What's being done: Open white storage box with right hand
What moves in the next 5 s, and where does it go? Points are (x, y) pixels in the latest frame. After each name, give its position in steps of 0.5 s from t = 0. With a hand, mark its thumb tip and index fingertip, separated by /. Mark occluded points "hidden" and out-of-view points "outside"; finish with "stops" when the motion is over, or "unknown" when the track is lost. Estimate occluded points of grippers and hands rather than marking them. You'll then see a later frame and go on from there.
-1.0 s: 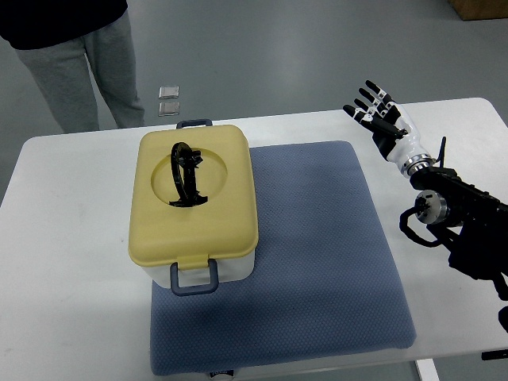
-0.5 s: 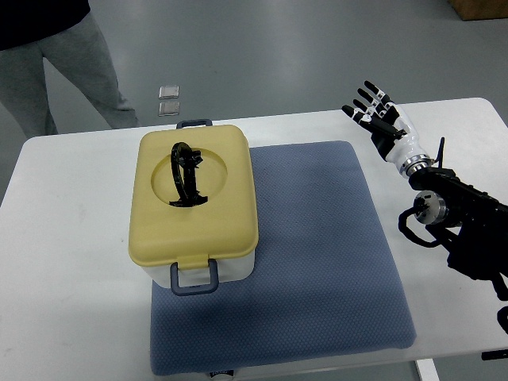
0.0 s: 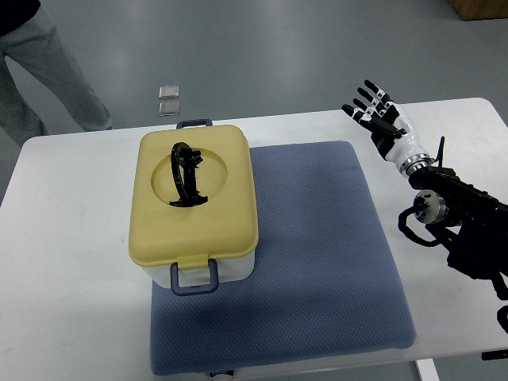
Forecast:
yellow lid with black handle: (193, 194) (193, 194) (193, 194) (193, 194) (193, 194) (193, 194) (193, 194) (193, 195) (196, 198) (198, 172) (279, 105)
white and black robot hand: (343, 107)/(365, 81) (341, 103)/(364, 76) (320, 71)/(340, 28) (249, 63)/(242, 0) (212, 135)/(134, 89) (199, 177)/(122, 166) (200, 172)/(151, 172) (198, 168)/(168, 175) (198, 168)/(175, 175) (203, 141)/(178, 141) (291, 66)/(270, 62)

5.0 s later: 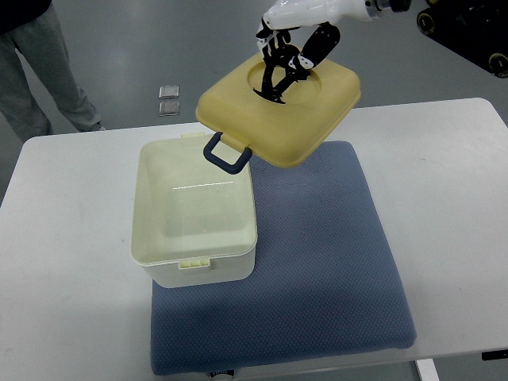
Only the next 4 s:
yellow lid with black handle: (279, 105) (332, 136) (327, 162) (321, 186) (315, 198) stops
white and black robot hand: (291, 66)/(271, 62) (348, 105)/(328, 97) (341, 134)/(322, 128) (332, 161)/(314, 157) (318, 177)/(295, 170) (316, 183)/(274, 158) (318, 154)/(296, 125) (319, 125)/(318, 92) (321, 102)/(336, 66)

